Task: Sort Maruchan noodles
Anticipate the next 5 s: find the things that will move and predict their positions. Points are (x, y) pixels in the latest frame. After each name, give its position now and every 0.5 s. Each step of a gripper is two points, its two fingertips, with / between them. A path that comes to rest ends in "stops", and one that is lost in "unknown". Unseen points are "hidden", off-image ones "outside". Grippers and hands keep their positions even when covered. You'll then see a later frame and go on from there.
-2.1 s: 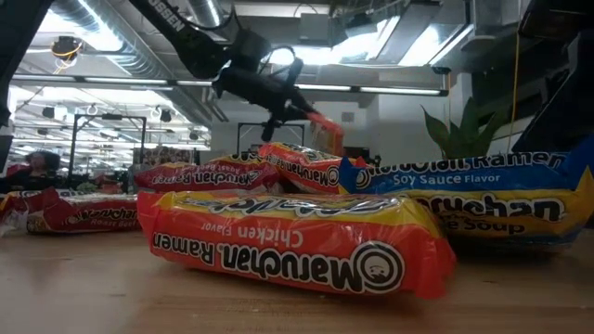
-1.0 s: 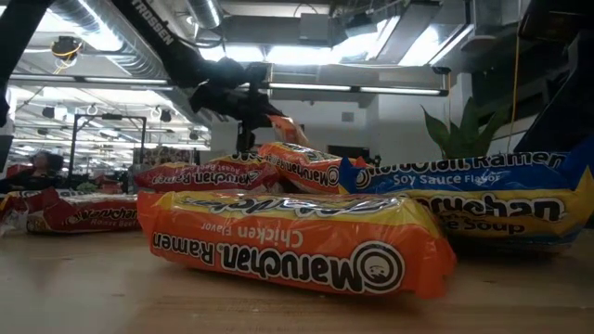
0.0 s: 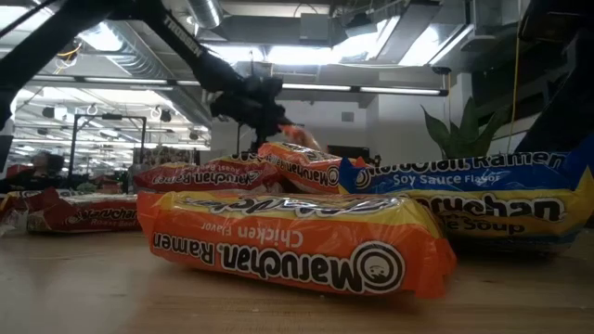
robot's left gripper: (298, 128)/(298, 128) (297, 161)/(298, 159) (296, 158)/(300, 148) (293, 131)/(297, 121) (312, 146)/(312, 146) (311, 166)/(311, 166) (292, 182)/(292, 182) (283, 174)/(283, 174) (299, 167)/(299, 167) (296, 176)/(296, 176) (303, 192)/(303, 192)
robot's right gripper: (527, 129)/(520, 143) (524, 128)/(519, 142) (524, 127)/(518, 142) (516, 124)/(512, 138) (508, 119)/(504, 133) (506, 118)/(503, 132) (507, 119)/(504, 133) (508, 120)/(505, 133) (506, 119)/(503, 132) stops

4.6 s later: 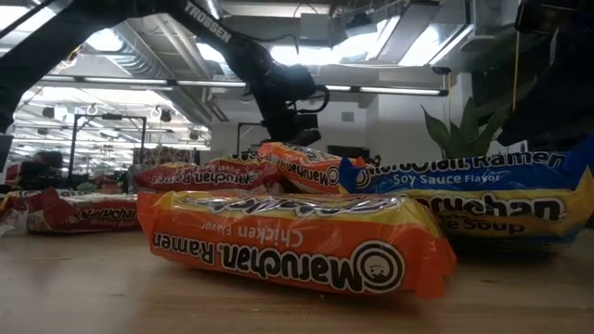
orange chicken ramen packet: (311, 170) (311, 170) (311, 170) (311, 170) (311, 170) (311, 170) (357, 187) (360, 195) (353, 125) (358, 32) (365, 10)
blue soy sauce ramen packet: (473, 200) (473, 200) (473, 200) (473, 200) (473, 200) (473, 200) (509, 237) stops
robot's left gripper: (302, 177)/(302, 177) (305, 190)/(305, 190) (308, 86)/(308, 86) outside outside outside outside outside outside outside (286, 28)/outside
robot's right gripper: (504, 117)/(502, 130) (503, 117)/(501, 130) (493, 104)/(487, 117) (405, 74)/(394, 89) (333, 89)/(332, 93) (286, 150)/(309, 129) (359, 187)/(384, 161) (370, 195)/(377, 187) (359, 109)/(359, 109) outside outside

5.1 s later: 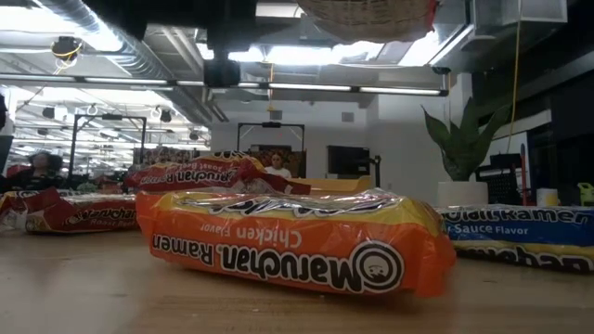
orange chicken ramen packet: (366, 9) (348, 11) (330, 12) (313, 14) (298, 18) (289, 25) (291, 51) (292, 88) (302, 134) (310, 166) (309, 173)
robot's left gripper: (290, 25)/outside (288, 36)/outside (288, 32)/outside (289, 34)/outside (287, 47)/outside (289, 40)/(292, 12) (293, 53)/(296, 29) (279, 100)/(284, 87) (310, 126)/(314, 115) (308, 166)/(314, 156) (300, 167)/(308, 151)

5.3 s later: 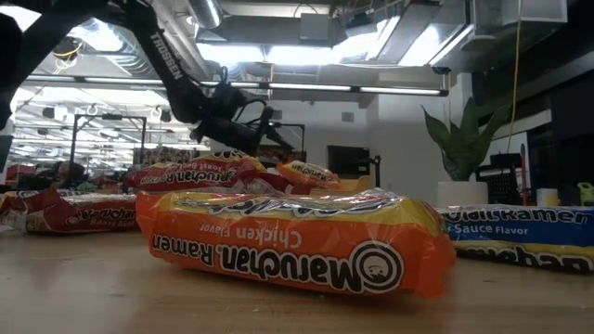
robot's left gripper: (288, 164)/(295, 148) (281, 90)/(281, 71) outside outside outside outside outside outside outside outside outside
robot's right gripper: outside outside (355, 74)/(356, 73) (308, 97)/(308, 97) (284, 117)/(284, 117) (316, 131)/(316, 131) (302, 153)/(302, 153) (292, 156)/(292, 156) (295, 159)/(295, 159) (297, 162)/(297, 162) (298, 171)/(298, 171)

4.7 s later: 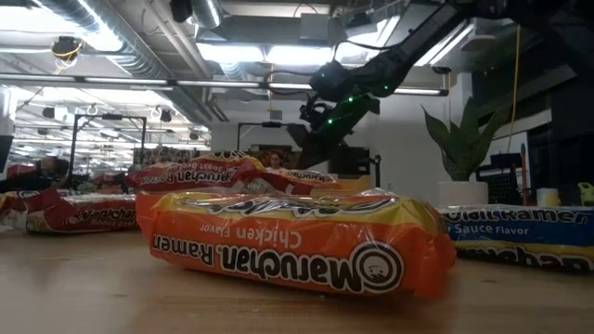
robot's left gripper: outside outside (183, 60)/(184, 34) (191, 90)/(190, 52) (181, 58)/(174, 7) (254, 29)/outside (161, 107)/(153, 75) (168, 129)/(174, 96) (167, 176)/(181, 146) (164, 174)/(179, 144) (161, 179)/(177, 149)
robot's right gripper: (299, 163)/(299, 163) (292, 158)/(292, 158) (299, 20)/(299, 20) outside outside/(461, 13) outside/(551, 115) (516, 85)/(494, 102) (350, 70)/(355, 82) (316, 95)/(325, 102) (309, 110)/(319, 116) (277, 139)/(290, 144)

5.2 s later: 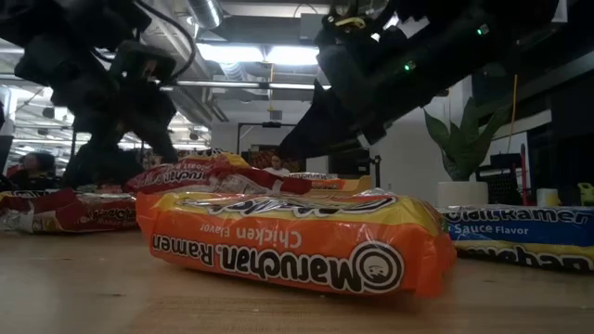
red roast beef ramen packet: (214, 177) (217, 177) (213, 179) (209, 178) (211, 167) (217, 146) (220, 80) (218, 3) hidden hidden hidden
robot's left gripper: (156, 191)/(173, 163) (164, 186)/(182, 156) (151, 203)/(171, 174) (175, 181)/(193, 147) (199, 177)/(216, 139) (210, 167)/(220, 144) (204, 99)/(211, 73) outside outside outside outside
robot's right gripper: (275, 140)/(289, 144) (277, 148)/(290, 151) (272, 171)/(285, 172) (273, 187)/(287, 186) (265, 185)/(278, 183) (263, 183)/(277, 182) (289, 90)/(297, 101) (326, 31)/(332, 48) (326, 35)/(333, 53) stops

